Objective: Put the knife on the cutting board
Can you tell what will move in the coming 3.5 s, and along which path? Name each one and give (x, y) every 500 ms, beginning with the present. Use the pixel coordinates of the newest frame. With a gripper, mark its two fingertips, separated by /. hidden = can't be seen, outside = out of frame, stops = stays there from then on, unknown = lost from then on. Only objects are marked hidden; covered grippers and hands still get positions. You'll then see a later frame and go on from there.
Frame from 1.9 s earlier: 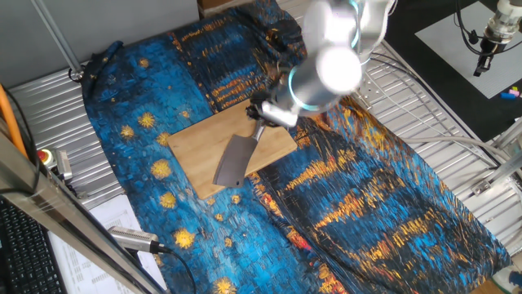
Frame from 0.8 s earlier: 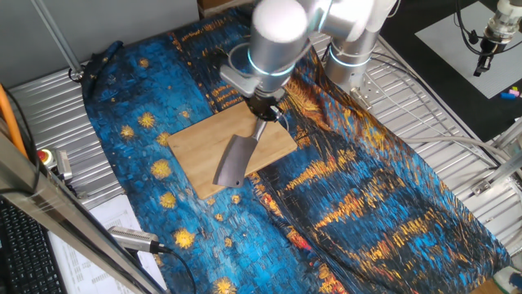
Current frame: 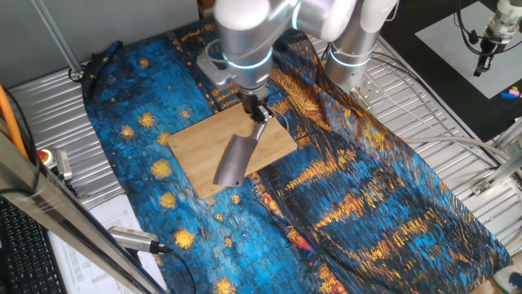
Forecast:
gripper: (256, 121)/(256, 121) (254, 121)/(254, 121) (253, 122)/(253, 122) (247, 105)/(247, 105) (240, 108)/(240, 108) stops

